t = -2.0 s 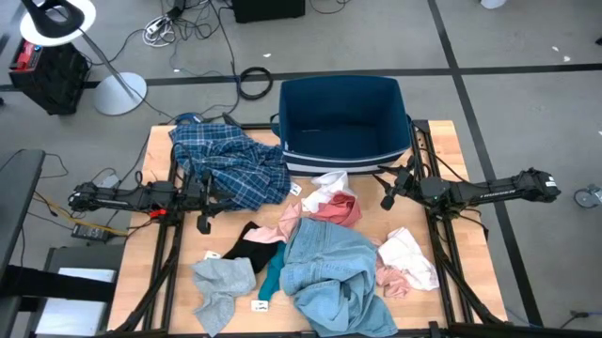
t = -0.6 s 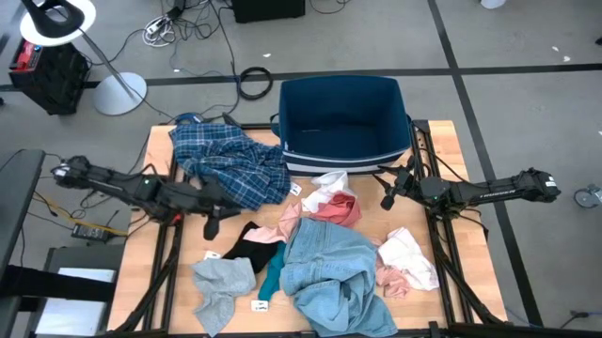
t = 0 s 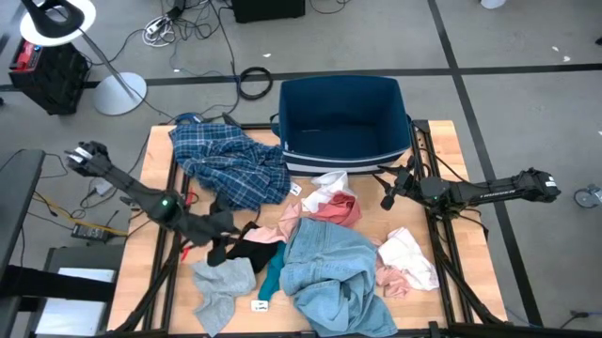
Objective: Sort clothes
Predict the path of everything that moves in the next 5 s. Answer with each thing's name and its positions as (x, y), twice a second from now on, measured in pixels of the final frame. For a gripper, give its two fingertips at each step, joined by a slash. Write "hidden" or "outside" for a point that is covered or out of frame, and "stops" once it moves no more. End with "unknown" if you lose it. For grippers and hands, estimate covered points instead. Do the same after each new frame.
grey underwear: (222, 289) (222, 289) (222, 289) (223, 291) (229, 271) (244, 237) (271, 192) (294, 140) (309, 123) (323, 115) (321, 141)
robot's left gripper: (243, 234)/(243, 242) (235, 250)/(235, 258) (232, 256)/(232, 263) (232, 268)/(232, 268) (229, 250)/(229, 250) (242, 219)/(242, 219) (268, 174)/(268, 174) (285, 102)/(285, 102) (301, 67)/(301, 67) (322, 91)/(322, 91) (321, 115)/(323, 118)

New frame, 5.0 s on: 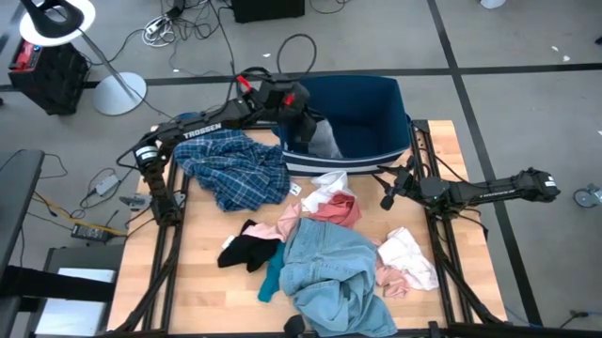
light pink sock: (276, 226) (276, 226) (276, 226) (276, 226) (276, 226) (276, 226) (276, 226) (276, 226) (277, 225) (279, 220) (280, 204)
robot's left gripper: (321, 115)/(323, 118) (307, 120)/(310, 126) (268, 148)/(271, 155) (247, 189)/(248, 198) (253, 217)/(253, 225) (265, 225)/(265, 233) (272, 230)/(271, 238) (275, 229)/(275, 237) (276, 228)/(276, 231) (271, 226)/(271, 226) (268, 206)/(268, 206)

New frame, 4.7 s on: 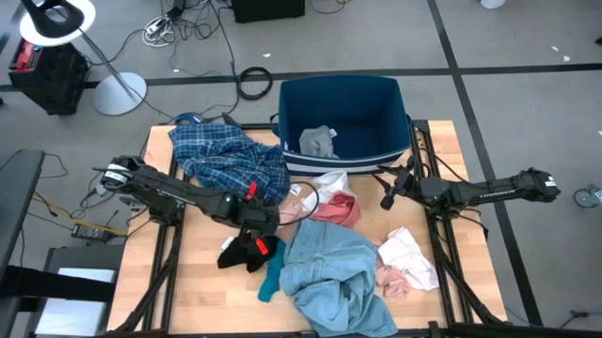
light pink sock: (280, 218) (279, 195) (281, 169) (300, 133) (317, 121) (333, 124) (333, 145) (342, 153) stops
robot's left gripper: (270, 219)/(270, 219) (269, 193)/(269, 193) (273, 147)/(273, 147) (293, 105)/(293, 105) (319, 96)/(319, 96) (335, 103)/(336, 103) (329, 112)/(333, 117) (314, 108)/(317, 114) (278, 159)/(280, 166) (255, 201)/(256, 208) (243, 224)/(244, 230)

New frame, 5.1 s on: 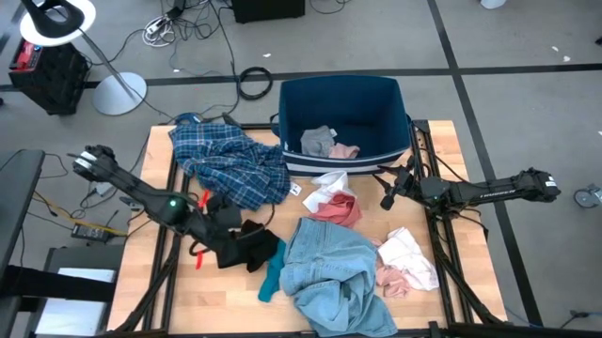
black underwear: (248, 248) (248, 248) (250, 249) (252, 251) (253, 245) (257, 229) (277, 195) (289, 166) (305, 144) (317, 129) (314, 139)
robot's left gripper: (243, 227)/(244, 233) (247, 242)/(248, 247) (246, 248)/(247, 253) (247, 257)/(247, 257) (240, 245)/(240, 245) (246, 218)/(246, 218) (263, 170)/(263, 170) (283, 127)/(283, 127) (315, 99)/(315, 99) (318, 102)/(319, 103) (312, 102)/(316, 107)

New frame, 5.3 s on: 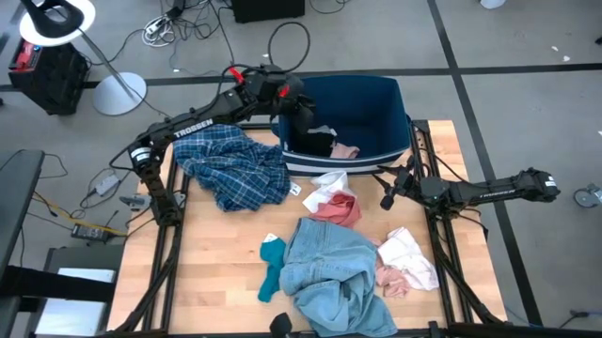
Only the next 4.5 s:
robot's left gripper: (312, 100)/(317, 106) (294, 122)/(297, 129) (262, 141)/(264, 149) (242, 168)/(243, 177) (239, 174)/(240, 183) (238, 175)/(240, 184) (245, 185)/(246, 193) (244, 192)/(245, 200) (244, 192)/(244, 200) (240, 198)/(239, 206)
robot's right gripper: (373, 174)/(377, 166) (373, 174)/(377, 166) (373, 174)/(377, 166) (373, 174)/(377, 166) (373, 174)/(377, 166) (373, 174)/(377, 166) (370, 178)/(374, 171) (365, 194)/(366, 188) (347, 196)/(348, 189) (345, 202)/(348, 191)

